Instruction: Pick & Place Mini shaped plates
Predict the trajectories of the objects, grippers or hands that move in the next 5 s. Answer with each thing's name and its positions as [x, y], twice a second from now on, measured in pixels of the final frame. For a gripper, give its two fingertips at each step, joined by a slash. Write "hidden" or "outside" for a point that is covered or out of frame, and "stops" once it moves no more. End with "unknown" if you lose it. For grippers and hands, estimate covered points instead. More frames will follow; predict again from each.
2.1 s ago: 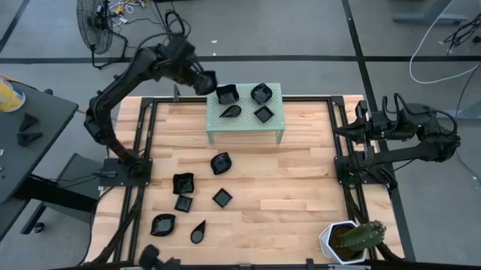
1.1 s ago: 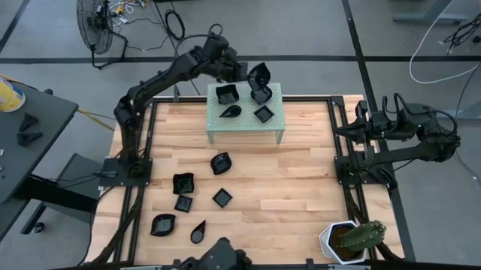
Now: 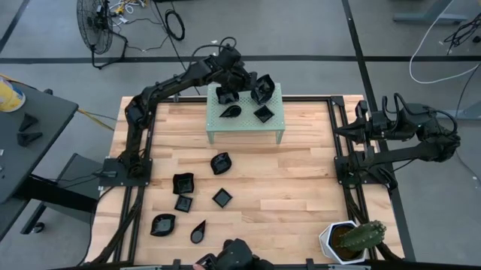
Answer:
robot's left gripper: [254, 89]/[255, 89] [253, 88]/[255, 87] [246, 79]/[250, 79] [231, 87]/[236, 89] [213, 113]/[220, 115] [200, 130]/[206, 132] [197, 148]/[204, 152] [199, 152]/[206, 155] [206, 157]/[213, 161] [208, 160]/[215, 163] [208, 161]/[216, 164]

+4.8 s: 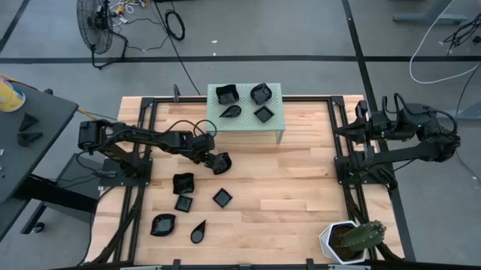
black leaf-shaped plate: [221, 164] [221, 164] [221, 164] [221, 164] [220, 167] [221, 170] [233, 165] [245, 159] [259, 143] [259, 94] [256, 82]
robot's left gripper: [208, 161]/[216, 164] [209, 163]/[217, 165] [211, 166]/[218, 167] [212, 167]/[216, 168] [214, 168]/[215, 168] [215, 171]/[215, 171] [217, 172]/[217, 172] [225, 168]/[225, 168] [249, 140]/[249, 140] [247, 95]/[247, 95] [249, 87]/[249, 87]

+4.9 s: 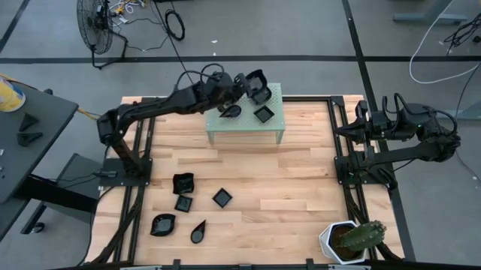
black leaf-shaped plate: [256, 82] [258, 83] [260, 83] [261, 87] [260, 93] stops
robot's left gripper: [247, 89]/[247, 89] [253, 81]/[253, 81] [253, 90]/[253, 90] [253, 90]/[253, 89] [252, 91]/[254, 88] [253, 91]/[257, 89] [259, 111]/[263, 113] [256, 132]/[261, 136] [243, 147]/[250, 153] [221, 163]/[226, 171] [197, 167]/[200, 177]

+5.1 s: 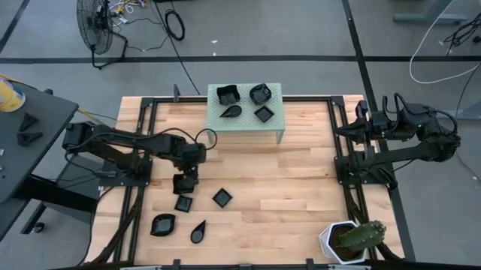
black wavy square plate: [183, 183] [183, 183] [183, 183] [183, 183] [184, 182] [186, 183] [188, 183] [190, 178] [200, 155] [217, 104] [231, 83]
robot's left gripper: [195, 167]/[198, 177] [185, 167]/[188, 177] [184, 167]/[186, 176] [183, 170]/[185, 177] [184, 173]/[185, 176] [184, 176]/[184, 176] [186, 176]/[186, 176] [189, 171]/[189, 171] [194, 150]/[194, 150] [207, 105]/[207, 105] [225, 84]/[226, 84]

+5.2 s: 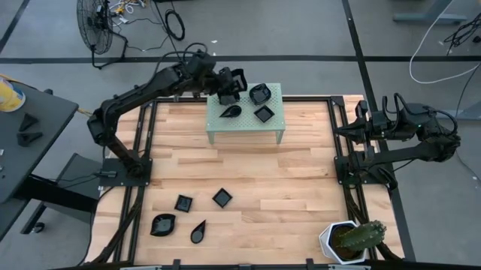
black wavy square plate: [236, 81] [231, 83] [229, 86] [229, 91] stops
robot's left gripper: [226, 86]/[227, 86] [218, 88]/[218, 88] [221, 92]/[221, 92] [221, 94]/[222, 93] [218, 94]/[224, 91] [222, 93]/[229, 92] [207, 124]/[213, 130] [208, 144]/[212, 152] [204, 163]/[210, 174] [205, 180]/[212, 189] [208, 185]/[216, 194]

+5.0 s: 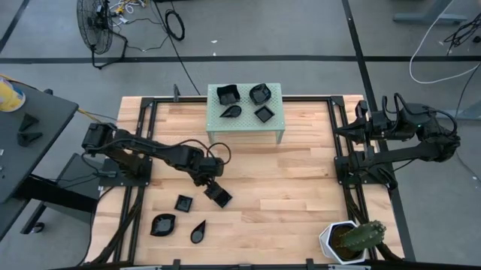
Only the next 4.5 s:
robot's left gripper: [208, 185]/[216, 194] [213, 190]/[222, 199] [205, 214]/[213, 224] [208, 218]/[206, 233] [208, 216]/[204, 230] [202, 222]/[202, 234] [202, 223]/[202, 231] stops

